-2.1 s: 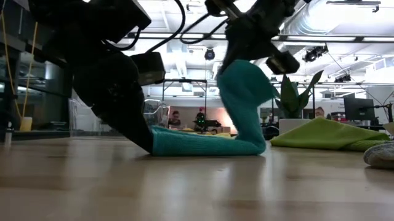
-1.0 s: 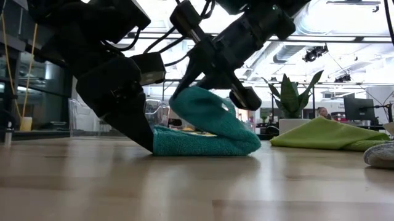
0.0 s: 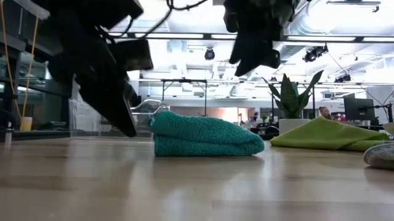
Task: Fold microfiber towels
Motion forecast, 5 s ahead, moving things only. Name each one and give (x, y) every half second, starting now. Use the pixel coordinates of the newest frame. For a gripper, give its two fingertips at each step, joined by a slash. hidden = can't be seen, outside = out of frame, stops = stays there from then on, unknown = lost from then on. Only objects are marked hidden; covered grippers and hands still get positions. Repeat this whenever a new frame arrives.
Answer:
teal microfiber towel: (206, 136) (206, 136) (201, 141) (196, 141) (196, 141) (196, 141) (195, 141) (193, 138) (193, 112) (190, 72) (183, 55)
robot's left gripper: (134, 134)/(134, 134) (187, 62)/(187, 62) (174, 139)/(174, 139) (161, 124)/(161, 124) (120, 63)/(120, 63) (113, 22)/(113, 22) (113, 23)/(113, 23) (112, 27)/(112, 27) (118, 17)/(117, 14) (156, 25)/(148, 1) (191, 20)/outside
robot's right gripper: (233, 64)/(237, 75) (225, 124)/(225, 124) (226, 127)/(226, 127) (251, 102)/(251, 102) (312, 108)/(312, 108) (268, 105)/(276, 117) (226, 127)/(252, 156) (216, 139)/(237, 160) (218, 105)/(218, 105) (211, 26)/(211, 27) (209, 22)/(209, 22)

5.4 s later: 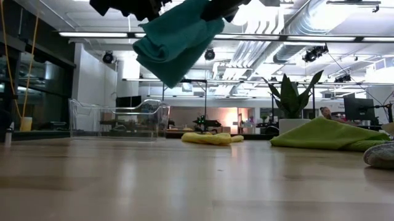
teal microfiber towel: (177, 41) (172, 39) (170, 40) (152, 49) (128, 71) (136, 104) (154, 96) (152, 86) (140, 112) (137, 122) (140, 120)
robot's left gripper: (190, 26)/outside (188, 35)/(183, 8) (181, 25)/(180, 23) (145, 28)/(145, 28) (137, 63)/(137, 63) (146, 98)/(146, 98) (161, 80)/(161, 80) (154, 65)/(154, 65) (145, 96)/(145, 96) (142, 114)/(142, 114) (151, 104)/(151, 104)
robot's right gripper: (203, 22)/(203, 22) (198, 23)/(198, 23) (199, 24)/(199, 24) (221, 21)/(224, 30) (229, 29)/(235, 36) (230, 32)/(236, 38) stops

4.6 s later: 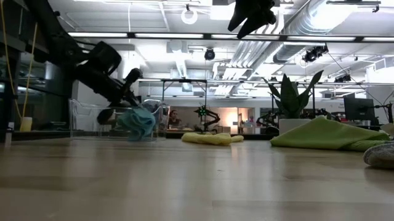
teal microfiber towel: (137, 123) (141, 120) (140, 121) (140, 122) (141, 124) (142, 127) (141, 128) (139, 130) stops
robot's left gripper: (145, 110)/(145, 110) (150, 107)/(150, 107) (149, 111)/(149, 111) (153, 109)/(153, 109) (151, 110)/(156, 106) (152, 99)/(158, 89) (155, 109)/(155, 109) (134, 131)/(134, 131) (149, 123)/(149, 123) (129, 115)/(129, 115) (121, 132)/(121, 132)

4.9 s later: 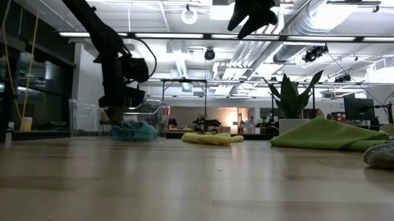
teal microfiber towel: (135, 131) (146, 131) stops
green microfiber towel: (328, 136) (328, 136) (328, 136) (328, 136) (328, 136) (323, 138) (307, 139) (307, 139) (308, 139) (307, 125) (275, 98)
clear plastic bin: (119, 121) (126, 121) stops
robot's left gripper: (119, 131)/(119, 131) (134, 128)/(134, 128) (137, 92)/(137, 92) (150, 2)/(150, 2) outside outside outside outside outside outside outside
robot's right gripper: (229, 32)/(238, 39) (229, 31)/(238, 39) (234, 35)/(243, 42) (280, 52)/(283, 56) (336, 105)/(353, 104) (306, 136)/(329, 143) (300, 116)/(318, 125) (374, 137)/outside (372, 155)/outside (352, 107)/(352, 107) outside

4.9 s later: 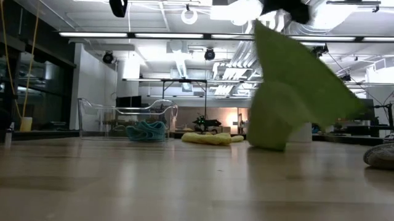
green microfiber towel: (294, 91) (240, 114) (252, 117) (246, 114) (234, 107) (231, 107) (229, 108) (229, 109) (228, 109) (228, 109) (225, 98)
robot's left gripper: outside outside (170, 114)/(165, 112) (184, 132)/(175, 139) (184, 118)/(175, 128) (196, 111)/(190, 120) (195, 101)/(192, 110) (200, 95)/(201, 101) (201, 100)/(203, 101) (205, 112)/(207, 114) (189, 124)/(192, 129)
robot's right gripper: (255, 20)/(255, 20) (324, 84)/(324, 84) (325, 68)/(325, 68) (320, 66)/(320, 66) (278, 25)/(278, 25) (261, 28)/(261, 28) (252, 34)/(252, 34) (243, 34)/(243, 34) (242, 36)/(242, 36) (235, 33)/(235, 33) (238, 13)/(238, 13)

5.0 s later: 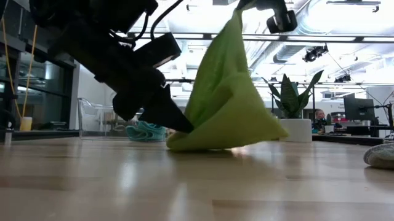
green microfiber towel: (225, 98) (238, 96) (236, 96) (234, 97) (233, 96) (233, 94) (233, 91) (215, 84) (196, 78) (186, 86) (175, 100)
robot's left gripper: (189, 124)/(192, 129) (190, 117)/(194, 121) (189, 112)/(199, 111) (198, 116)/(205, 116) (205, 129)/(214, 127) (205, 131)/(207, 130) (194, 75)/(194, 75) (150, 20)/(150, 20) (143, 21)/(143, 21) (108, 34)/(108, 34) (2, 77)/(2, 77)
robot's right gripper: (238, 13)/(238, 13) (241, 10)/(241, 10) (241, 11)/(241, 11) (241, 11)/(241, 11) (241, 11)/(241, 11) (240, 9)/(240, 9) (263, 2)/(263, 2) (257, 25)/(257, 25) (244, 24)/(244, 24) (259, 32)/(259, 32) (305, 71)/(305, 71)

